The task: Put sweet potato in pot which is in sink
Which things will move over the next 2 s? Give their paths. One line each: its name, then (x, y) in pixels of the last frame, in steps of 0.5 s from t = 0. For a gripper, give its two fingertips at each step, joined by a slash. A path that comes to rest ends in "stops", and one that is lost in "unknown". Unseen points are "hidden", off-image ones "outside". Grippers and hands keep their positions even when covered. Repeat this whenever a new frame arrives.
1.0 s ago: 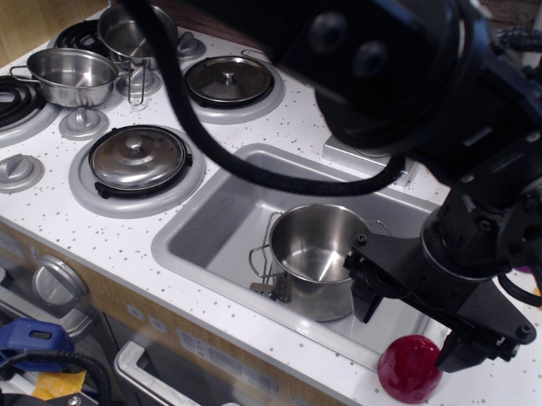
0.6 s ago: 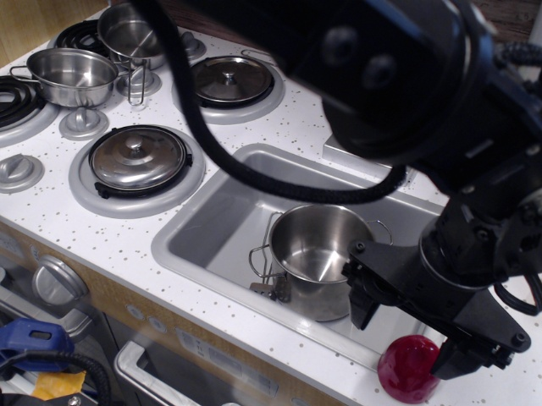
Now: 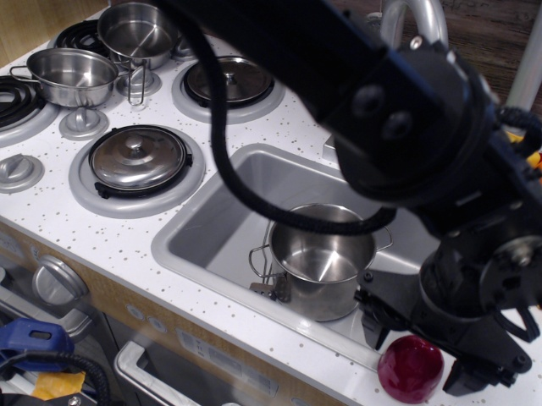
dark red toy sweet potato: (410, 369) (412, 367) (374, 305) (330, 244) (310, 259)
black robot gripper: (374, 348)/(449, 392) (378, 357)/(444, 392) (345, 293)/(401, 332) (309, 230)/(350, 269) (285, 191)/(322, 233)

